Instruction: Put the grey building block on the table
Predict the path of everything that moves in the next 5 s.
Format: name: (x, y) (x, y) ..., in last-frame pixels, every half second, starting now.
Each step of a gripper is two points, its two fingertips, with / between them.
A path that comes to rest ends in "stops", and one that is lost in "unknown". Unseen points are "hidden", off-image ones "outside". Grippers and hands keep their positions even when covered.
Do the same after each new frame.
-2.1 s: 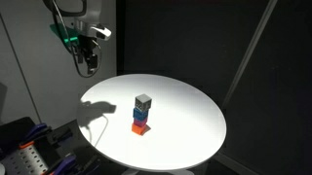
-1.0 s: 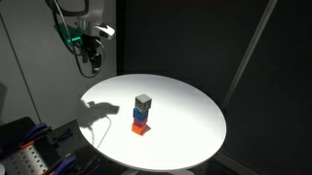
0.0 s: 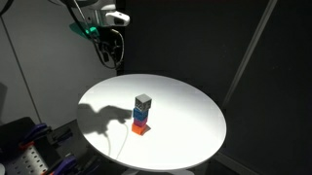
gripper: (117, 70)/(107, 63) (127, 68)/(117, 60) (135, 69)/(125, 60) (145, 76)/(134, 66) (150, 83)/(139, 74) (151, 89)/(139, 80) (150, 89)/(139, 80) (150, 93)/(139, 84) (151, 100)/(140, 90) (151, 101)/(140, 91) (150, 103)/(138, 94)

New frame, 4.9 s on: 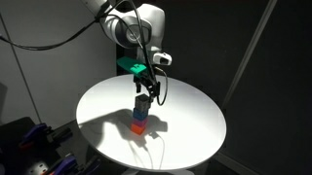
grey building block: (143, 102) (143, 102) (143, 102) (143, 102) (142, 100) (139, 92) (131, 89) (126, 91) (125, 99) (125, 104) (126, 107)
gripper: (150, 102)/(139, 93) (149, 106)/(138, 97) (150, 106)/(139, 97) (148, 107)/(141, 102) (147, 104)/(141, 100) (144, 97)/(137, 92) (136, 92)/(129, 88) (130, 94)/(124, 90) (130, 102)/(123, 99) (130, 108)/(123, 105) (131, 110)/(124, 108)

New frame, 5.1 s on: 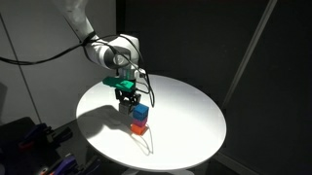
grey building block: (126, 107) (121, 118) stops
gripper: (131, 111)/(124, 108) (132, 111)/(122, 107) (132, 111)/(122, 107) (134, 111)/(120, 105) (134, 109)/(121, 104) (134, 104)/(121, 98) (133, 99)/(120, 92) (129, 97)/(118, 89) (126, 93)/(115, 85) (124, 88)/(112, 81) (120, 84)/(108, 76)

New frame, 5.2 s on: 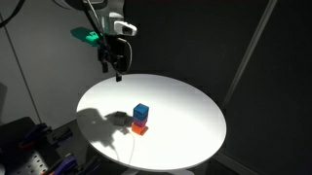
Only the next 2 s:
gripper: (118, 82)/(106, 74) (113, 78)/(102, 70) (109, 74)/(98, 66) (106, 72)/(95, 64) (106, 73)/(95, 65)

